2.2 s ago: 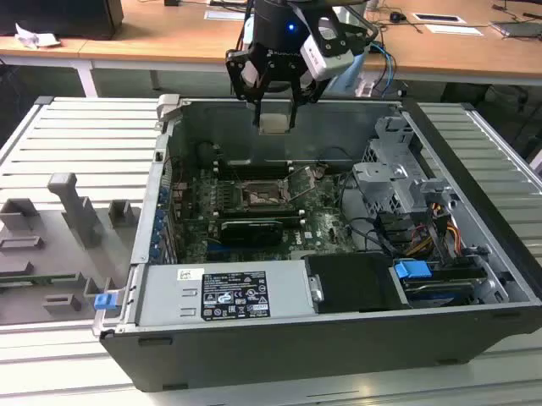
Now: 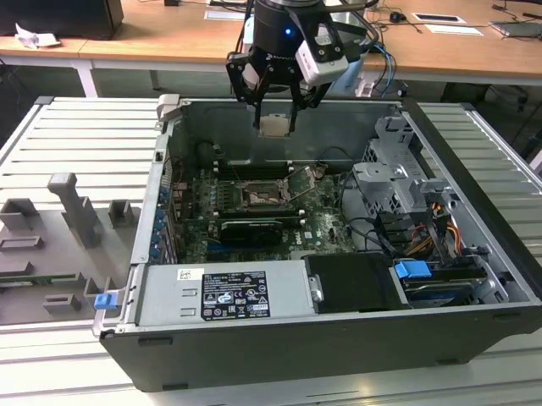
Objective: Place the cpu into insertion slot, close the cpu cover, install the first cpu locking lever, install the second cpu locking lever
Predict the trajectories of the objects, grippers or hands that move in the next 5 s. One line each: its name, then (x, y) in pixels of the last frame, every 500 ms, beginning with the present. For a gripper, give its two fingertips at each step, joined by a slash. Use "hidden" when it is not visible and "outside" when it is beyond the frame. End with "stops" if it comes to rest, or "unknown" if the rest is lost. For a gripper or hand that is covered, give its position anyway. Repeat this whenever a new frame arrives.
silver CPU chip: (274, 126) (274, 126) (274, 127) (274, 127) (274, 129) (274, 130) (274, 131) (274, 133) (274, 135) stops
gripper: (288, 132)/(259, 130) (288, 132)/(259, 130) (289, 133)/(259, 130) (289, 133)/(260, 130) (289, 134)/(260, 130) (289, 136)/(260, 132) (288, 139)/(260, 134) (289, 141)/(261, 134) (289, 142)/(261, 135) stops

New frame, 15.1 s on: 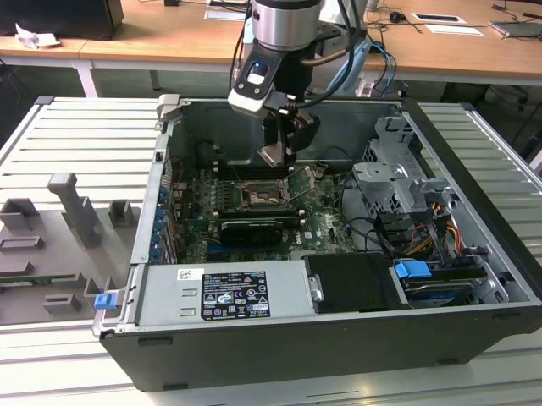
gripper: (287, 167)/(271, 150) (286, 168)/(271, 152) (286, 169)/(271, 153) (286, 169)/(272, 153) (286, 170)/(273, 153) (285, 171)/(273, 154) (285, 173)/(273, 155) (285, 173)/(273, 156) (285, 175)/(274, 158) (282, 178)/(274, 160) (282, 179)/(274, 161)

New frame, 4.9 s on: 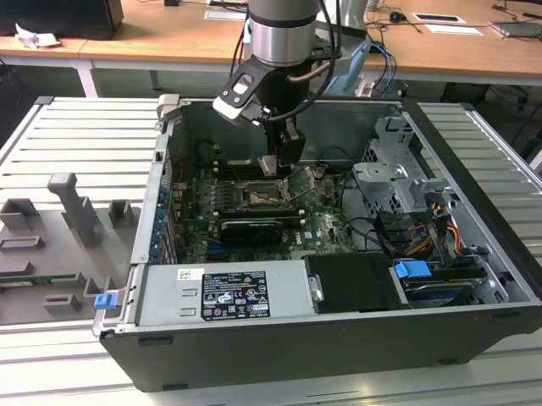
gripper: (282, 178)/(274, 160) (281, 179)/(274, 161) (281, 180)/(275, 162) (280, 181)/(275, 162) (280, 182)/(275, 164) (280, 183)/(275, 165) (279, 185)/(275, 166) (279, 185)/(275, 167) stops

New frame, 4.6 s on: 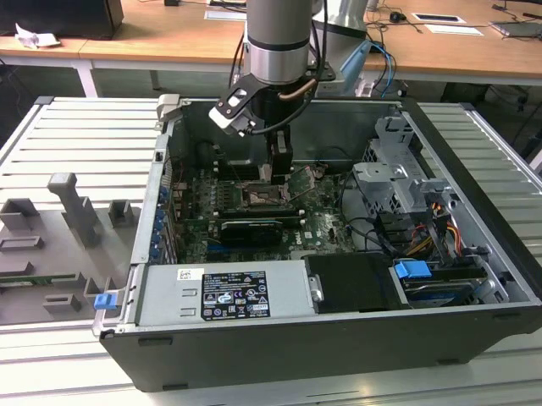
silver CPU chip: (273, 173) (273, 174) (273, 175) (273, 176) (272, 177) (272, 178) (272, 179) (272, 180) stops

